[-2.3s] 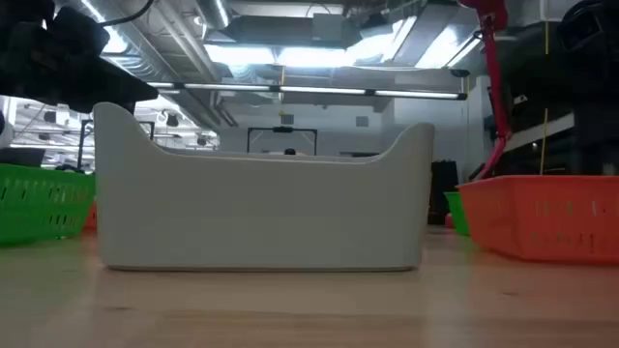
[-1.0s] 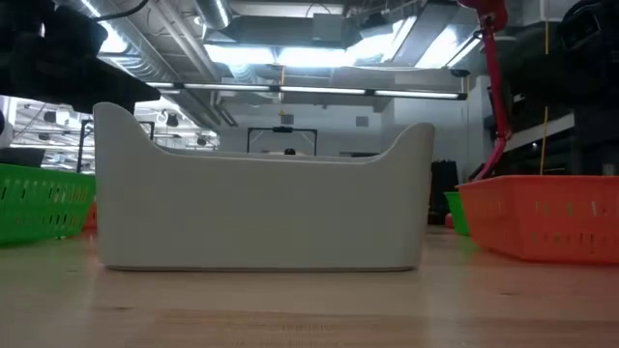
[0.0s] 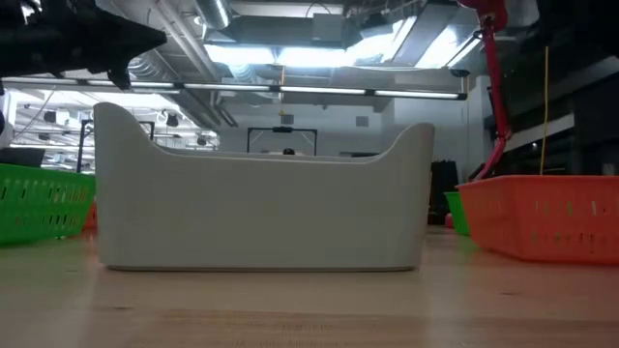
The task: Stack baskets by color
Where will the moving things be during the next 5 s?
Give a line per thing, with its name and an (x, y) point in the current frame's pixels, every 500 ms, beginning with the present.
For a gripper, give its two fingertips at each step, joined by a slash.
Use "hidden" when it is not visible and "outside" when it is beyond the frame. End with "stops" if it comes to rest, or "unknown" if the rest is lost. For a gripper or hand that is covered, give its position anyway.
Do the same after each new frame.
orange plastic basket: (549, 218) (549, 218) (549, 218) (549, 218) (549, 210) (557, 214) (559, 217) (559, 218) (559, 218) (555, 197) (467, 137)
robot's left gripper: (164, 34)/(164, 34) (165, 37)/(165, 37) (168, 49)/(168, 49) (169, 57)/(169, 57) stops
robot's right gripper: outside outside/(462, 1) (505, 44)/(494, 61) (544, 83)/(527, 100) (515, 178)/(503, 180) (519, 195)/(508, 196) (533, 182)/(521, 184) (552, 187)/(538, 187) (583, 239)/(566, 235) (568, 200)/(568, 199) (414, 62)/(414, 62)

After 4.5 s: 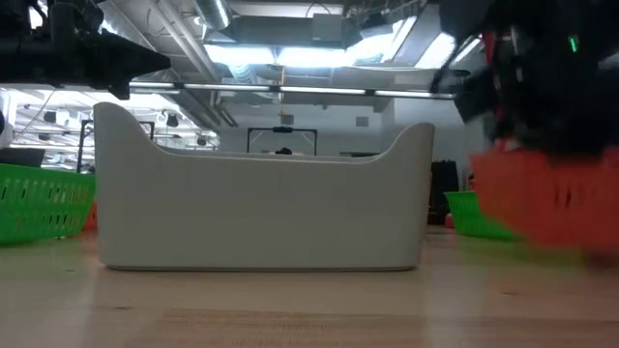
orange plastic basket: (555, 197) (467, 137) (378, 78) (372, 115) (390, 156) (398, 159) (392, 166) (389, 177) (389, 180) (389, 181) hidden
robot's left gripper: (169, 60)/(169, 60) (169, 60)/(169, 60) (169, 59)/(169, 59) (170, 79)/(170, 79) (171, 84)/(171, 84) stops
robot's right gripper: (568, 200)/(568, 199) (414, 62)/(414, 62) (359, 70)/(359, 70) (355, 131)/(355, 131) (386, 157)/(386, 157) (396, 160)/(396, 160) (380, 163)/(380, 163) (381, 184)/(381, 184) (386, 181)/(385, 180) stops

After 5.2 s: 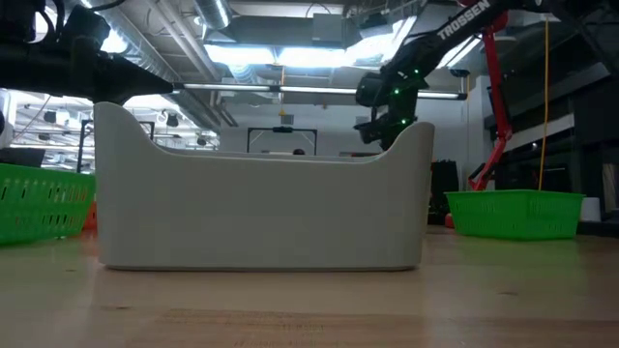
robot's right gripper: (394, 180)/(390, 174) (383, 172)/(377, 164) (384, 164)/(381, 155) (374, 162)/(373, 155) (372, 178)/(372, 176) (372, 161)/(372, 160) (382, 140)/(382, 140) (409, 158)/(409, 158) (422, 177)/(422, 177) (406, 176)/(406, 176) (393, 176)/(393, 176)

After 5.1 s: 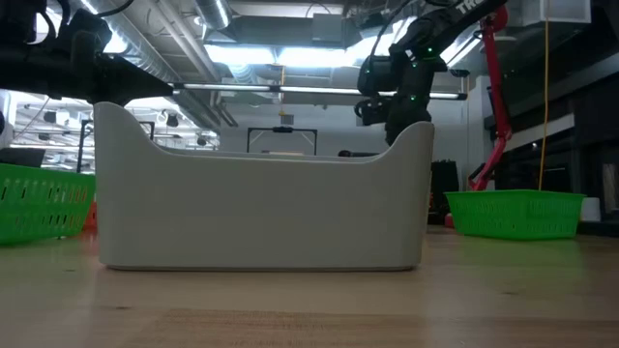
robot's right gripper: (395, 176)/(395, 177) (410, 179)/(410, 179) (422, 207)/(422, 207) (396, 202)/(396, 202) (390, 199)/(390, 199) (390, 198)/(390, 198) (412, 166)/(412, 166) (487, 114)/(486, 114) (489, 157)/(485, 162) (489, 184)/(480, 185) (490, 210)/(479, 210)

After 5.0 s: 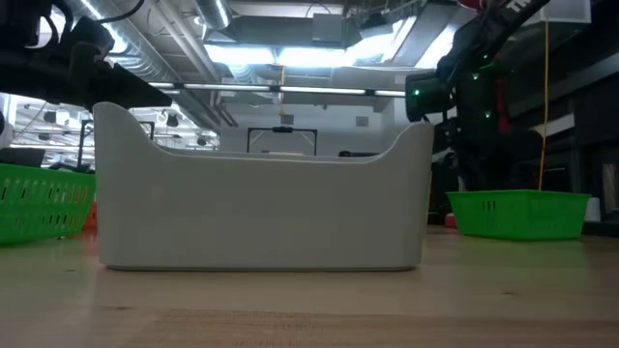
green plastic basket: (519, 215) (535, 211) (412, 91) (301, 37) (311, 91) (322, 145) hidden hidden hidden hidden hidden
robot's left gripper: (171, 99)/(171, 99) (171, 100)/(171, 100) (171, 100)/(171, 100) (171, 100)/(171, 100) (171, 100)/(171, 100) (171, 100)/(171, 100) (171, 100)/(171, 100) (171, 100)/(171, 100) (165, 91)/(165, 91) (192, 82)/(192, 82) (263, 53)/(263, 53)
robot's right gripper: (490, 210)/(479, 210) (505, 202)/(505, 202) (397, 79)/(397, 79) (310, 43)/(310, 43) (322, 132)/(322, 132) (325, 141)/(325, 141) (321, 147)/(323, 145) (319, 139)/(321, 141) (394, 89)/(393, 94) (436, 67)/(433, 74) (447, 85)/(445, 90)

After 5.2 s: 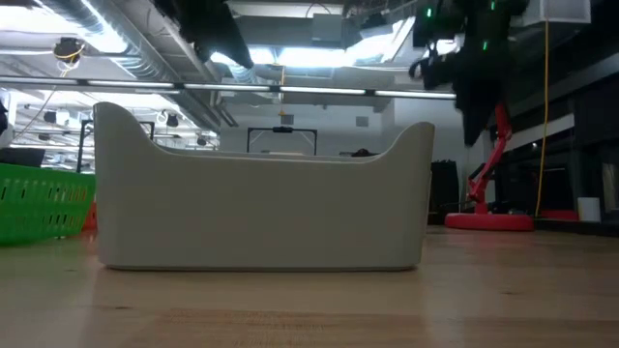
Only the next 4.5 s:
beige plastic bin: hidden hidden hidden hidden hidden hidden (243, 158) (210, 131) (219, 146) (228, 161)
robot's left gripper: (254, 63)/(254, 63) (253, 69)/(253, 69) (254, 140)/(254, 139) (297, 154)/(297, 156) (296, 176)/(296, 177) (291, 208)/(290, 209) (254, 125)/(254, 125) (205, 131)/(205, 131) (223, 150)/(223, 150) (230, 149)/(230, 149)
robot's right gripper: (470, 144)/(469, 147) (378, 185)/(381, 186) (456, 158)/(457, 159) (483, 139)/(483, 141) (514, 167)/(514, 168) (500, 164)/(501, 165) (497, 163)/(499, 165) (479, 157)/(480, 159) stops

